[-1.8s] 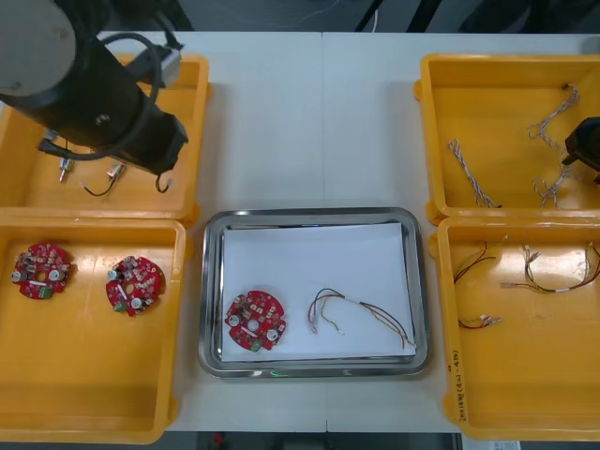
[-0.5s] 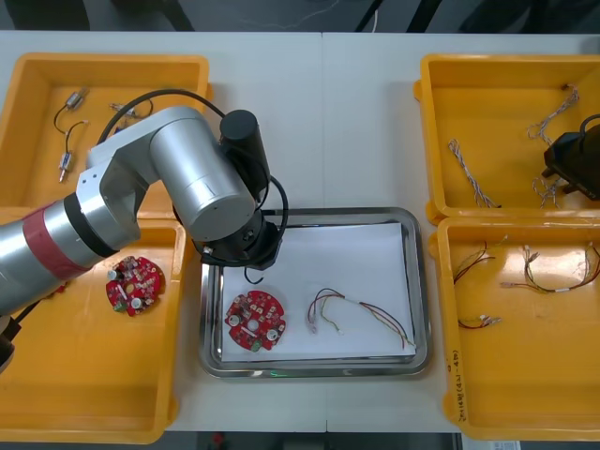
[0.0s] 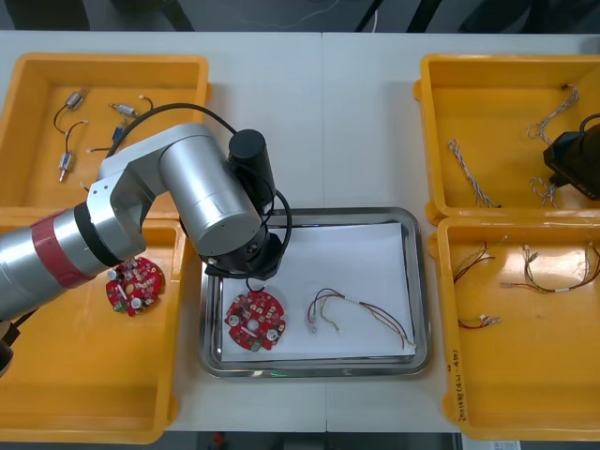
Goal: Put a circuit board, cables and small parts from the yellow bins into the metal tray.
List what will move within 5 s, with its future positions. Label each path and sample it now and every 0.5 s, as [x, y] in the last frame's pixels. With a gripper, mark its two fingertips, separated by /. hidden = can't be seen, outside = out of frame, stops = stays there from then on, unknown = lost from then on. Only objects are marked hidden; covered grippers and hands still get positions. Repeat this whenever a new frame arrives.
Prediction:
white twisted cable bundle: [560, 175] [563, 173] [584, 167] [569, 122] [504, 121] [437, 142] [401, 195] [373, 232] [360, 246] [356, 251] [354, 251]
robot's left gripper: [256, 265]/[246, 263] [265, 264]/[236, 258] [251, 250]/[221, 245] [198, 189]/[164, 192] [133, 156]/[99, 159] [98, 161]/[64, 161] [85, 176]/[54, 171] [84, 170]/[53, 165] [100, 179]/[72, 171] [117, 186]/[90, 178] [129, 179]/[102, 171]
robot's right gripper: [551, 184]/[551, 184] [562, 176]/[563, 177] [589, 155]/[589, 156] [581, 100]/[582, 100] [508, 97]/[508, 97] [441, 148]/[441, 147] [407, 193]/[407, 192] [374, 226]/[375, 226] [356, 245]/[356, 244] [354, 252]/[354, 251] [351, 257]/[351, 254]

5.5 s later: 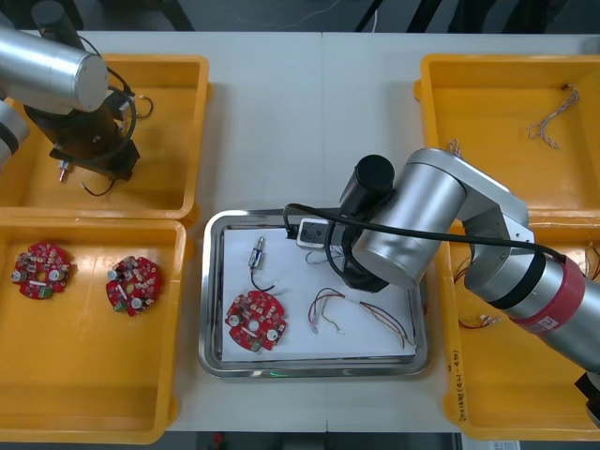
small silver motor with black lead: [111, 175] [113, 174] [112, 175] [111, 161] [159, 159] [207, 157] [238, 190] [264, 231] [282, 258] [285, 262] [287, 265]
robot's left gripper: [128, 178]/[102, 170] [123, 176]/[115, 174] [121, 178]/[114, 176] [121, 166]/[113, 163] [146, 139]/[138, 135] [217, 143]/[208, 141] [258, 205]/[248, 205] [286, 239]/[277, 239] [286, 254]/[278, 253] [292, 260]/[283, 258] [300, 265]/[274, 261]
robot's right gripper: [355, 272]/[360, 243] [372, 261]/[379, 228] [389, 187]/[411, 161] [497, 165]/[528, 146] [571, 192]/outside [586, 242]/outside [579, 245]/outside [573, 251]/outside [567, 253]/outside [571, 251]/outside [572, 248]/outside

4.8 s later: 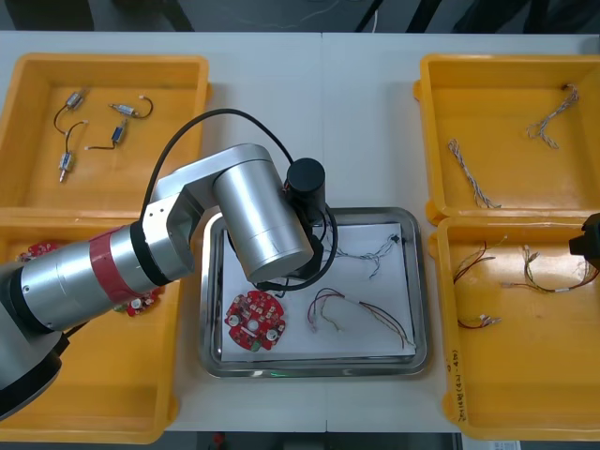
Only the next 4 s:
robot's left gripper: [292, 263]/[283, 261] [300, 263]/[271, 259] [292, 239]/[260, 238] [234, 181]/[199, 188] [133, 154]/[99, 154] [45, 177]/[6, 182] [15, 217]/outside [1, 228]/outside [11, 231]/outside
robot's right gripper: [572, 248]/outside [572, 248]/outside [571, 248]/outside [571, 247]/outside [564, 242]/outside [506, 262]/[538, 251] [435, 272]/[460, 250] [390, 306]/[407, 274] [355, 333]/[364, 298]

